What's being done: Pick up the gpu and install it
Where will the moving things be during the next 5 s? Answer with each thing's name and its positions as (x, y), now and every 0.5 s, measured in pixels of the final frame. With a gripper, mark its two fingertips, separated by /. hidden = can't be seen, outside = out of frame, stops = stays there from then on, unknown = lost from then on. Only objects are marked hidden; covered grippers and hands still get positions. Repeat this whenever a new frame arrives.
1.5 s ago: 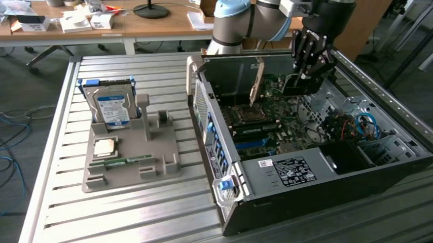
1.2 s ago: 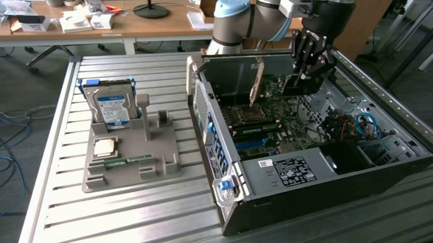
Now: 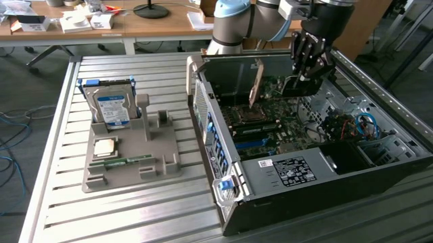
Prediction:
green graphics card with black fan: (284, 86) (284, 87) (283, 88) (282, 89) (282, 90) (281, 91) (280, 92) (279, 93) stops
gripper: (294, 80)/(297, 84) (294, 81)/(297, 85) (294, 81)/(297, 86) (293, 83)/(296, 87) (292, 85)/(295, 90) (291, 86)/(294, 90) (291, 87)/(294, 91) (290, 87)/(293, 92) (288, 88)/(290, 92) stops

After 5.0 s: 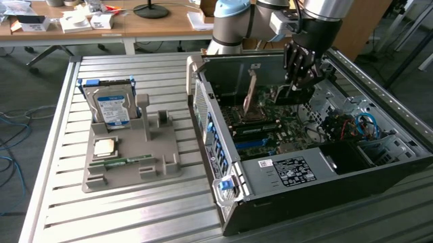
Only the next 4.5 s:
green graphics card with black fan: (277, 95) (276, 96) (275, 97) (275, 99) (274, 100) (273, 101) (273, 101) (273, 103) (274, 105) (274, 106)
gripper: (287, 88)/(290, 93) (286, 90)/(289, 95) (286, 91)/(288, 96) (284, 94)/(287, 98) (284, 94)/(286, 99) (283, 94)/(286, 99) (283, 95)/(286, 100) (284, 96)/(287, 101) stops

